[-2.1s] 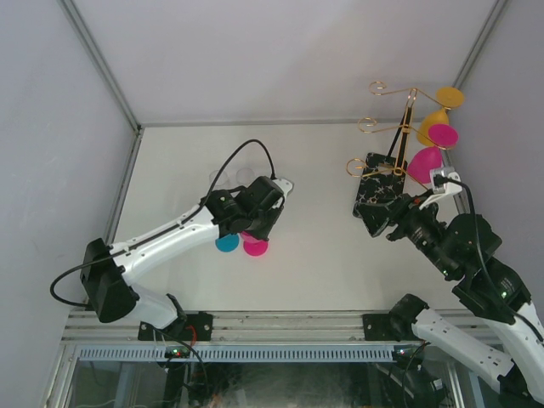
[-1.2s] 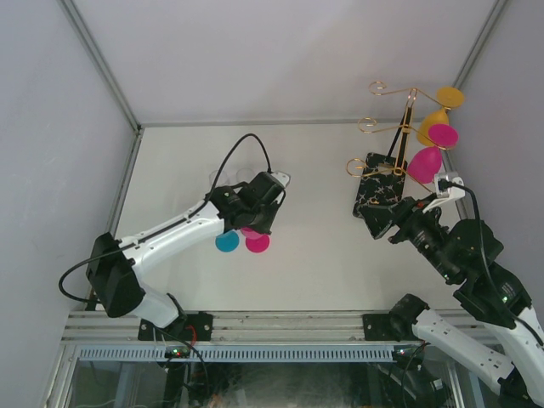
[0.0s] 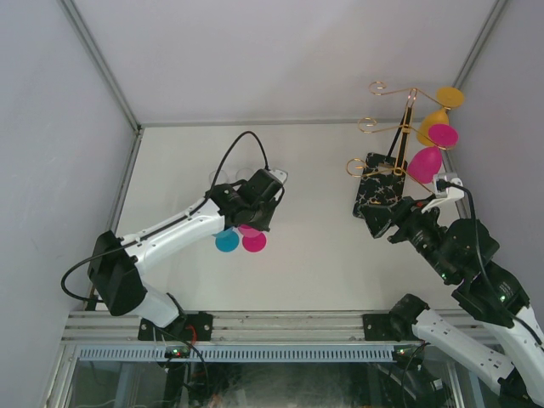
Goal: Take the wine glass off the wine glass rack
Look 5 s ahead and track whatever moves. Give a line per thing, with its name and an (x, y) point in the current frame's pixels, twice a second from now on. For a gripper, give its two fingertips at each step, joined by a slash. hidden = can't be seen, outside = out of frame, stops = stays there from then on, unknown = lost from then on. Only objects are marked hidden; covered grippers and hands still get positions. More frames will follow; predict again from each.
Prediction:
robot's left gripper: (263, 223)/(264, 223) (263, 222)/(264, 222) (263, 219)/(268, 222) (240, 198)/(259, 206) (161, 203)/(194, 206) (131, 219)/(163, 208) (125, 229)/(154, 218) (138, 231)/(168, 221) (144, 228)/(174, 219) stops
robot's right gripper: (361, 205)/(381, 203) (361, 205)/(381, 203) (363, 205)/(383, 203) (367, 205)/(387, 202) (382, 191)/(407, 188) (414, 167)/(455, 169) (458, 140)/(489, 157) (460, 131)/(478, 150) (459, 129)/(474, 145) (451, 131)/(463, 143) (448, 133)/(457, 142)

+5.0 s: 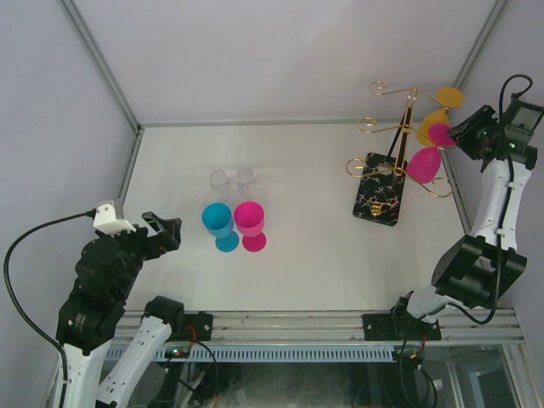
pink wine glass: (431, 155) (438, 158) (441, 158) (443, 156) (447, 153) (448, 155) (440, 153) (435, 148) stops
robot's right gripper: (448, 133)/(457, 142) (454, 135)/(459, 140) (457, 134)/(459, 136) (453, 132)/(453, 133) (457, 127)/(457, 128) (461, 133)/(461, 134) (455, 136)/(455, 137) (448, 129)/(448, 130) (452, 128)/(452, 129) stops

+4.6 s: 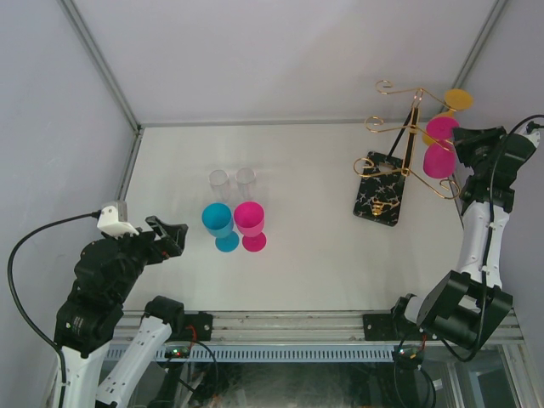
pink wine glass: (440, 148) (437, 147) (435, 146) (447, 149) (469, 156) (482, 169) (452, 203) (408, 208) (358, 211) (298, 235) (292, 233)
robot's left gripper: (156, 231)/(185, 225) (156, 231)/(185, 225) (156, 232)/(185, 225) (156, 232)/(184, 225) (156, 232)/(184, 225) (158, 233)/(186, 226) (162, 233)/(189, 228) (164, 232)/(191, 227) (169, 232)/(195, 228) (194, 225)/(213, 227) (224, 230)/(235, 239)
robot's right gripper: (457, 129)/(457, 130) (455, 129)/(455, 129) (451, 127)/(451, 128) (455, 121)/(455, 122) (477, 123)/(477, 123) (494, 150)/(494, 151) (459, 185)/(459, 186) (418, 191)/(419, 191) (364, 199)/(364, 199) (291, 231)/(292, 230) (284, 226)/(284, 226)

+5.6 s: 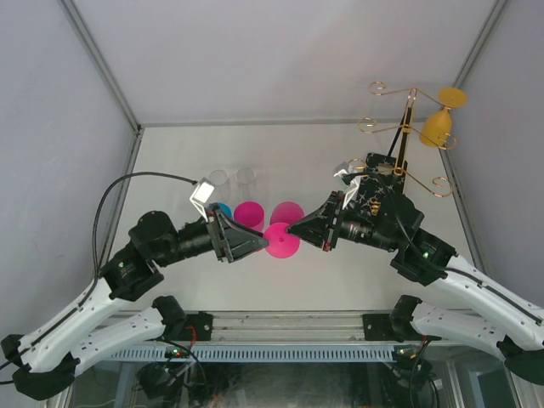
pink wine glass: (285, 229) (283, 231) (284, 230) (285, 230) (287, 230) (292, 226) (285, 235) (279, 245) (274, 256) (269, 265) (267, 266)
robot's left gripper: (264, 236)/(268, 241) (274, 240)/(274, 240) (277, 239)/(277, 239) (278, 238)/(278, 238) (277, 237)/(277, 237) (248, 222)/(260, 234) (227, 220)/(244, 227) (229, 218)/(249, 226) (254, 231)/(272, 240) (263, 248)/(275, 257) (266, 262)/(267, 263)
robot's right gripper: (286, 229)/(287, 228) (288, 230)/(288, 229) (292, 245)/(298, 236) (286, 245)/(287, 243) (285, 244)/(286, 244) (290, 251)/(291, 250) (285, 279)/(285, 278) (291, 286)/(290, 285) (286, 293)/(286, 292) stops

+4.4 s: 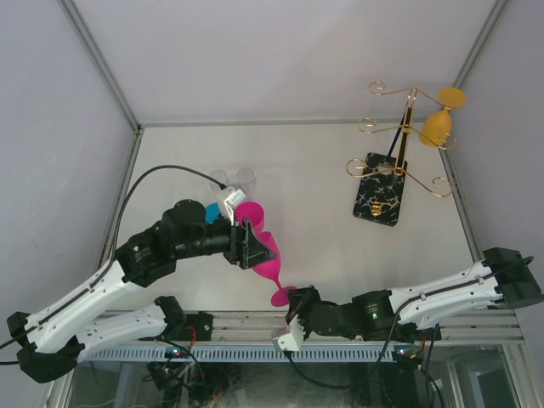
pink wine glass: (269, 265) (267, 266) (265, 267) (262, 266) (260, 263) (255, 261) (239, 263) (225, 262) (221, 258) stops
robot's left gripper: (263, 246)/(275, 255) (266, 261)/(268, 263) (264, 262)/(264, 262) (260, 259)/(260, 259) (260, 258)/(260, 258) (254, 253)/(254, 253) (240, 258)/(240, 258) (231, 259)/(231, 259) (231, 253)/(231, 253) (235, 250)/(235, 250) (230, 251)/(237, 253)
robot's right gripper: (286, 292)/(286, 291) (287, 291)/(287, 291) (285, 291)/(285, 290) (285, 290)/(284, 287) (287, 288)/(286, 282) (288, 294)/(287, 282) (286, 276)/(299, 256) (308, 231)/(329, 222) (294, 244)/(315, 233) (297, 242)/(317, 232) (298, 241)/(319, 231)

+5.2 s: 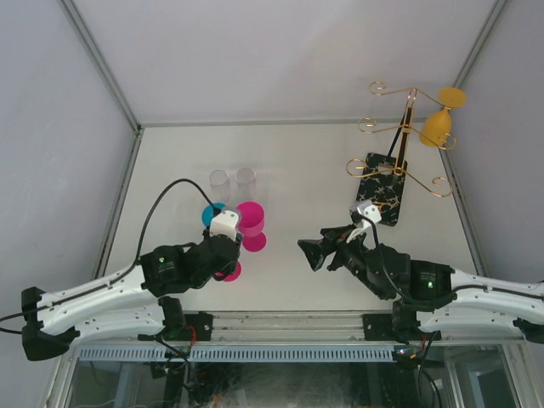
robot's left gripper: (226, 248)/(238, 252) (208, 232)/(237, 240) (169, 229)/(198, 226) (155, 233)/(186, 227) (153, 237)/(183, 229) stops
robot's right gripper: (301, 239)/(322, 229) (300, 231)/(321, 214) (316, 191)/(346, 171) (398, 125)/(435, 125) (439, 114)/(462, 128) (454, 96)/(473, 112) (466, 99)/(475, 114) (464, 96)/(471, 107) (460, 100)/(466, 109) (457, 102)/(460, 107) (457, 100)/(461, 107)

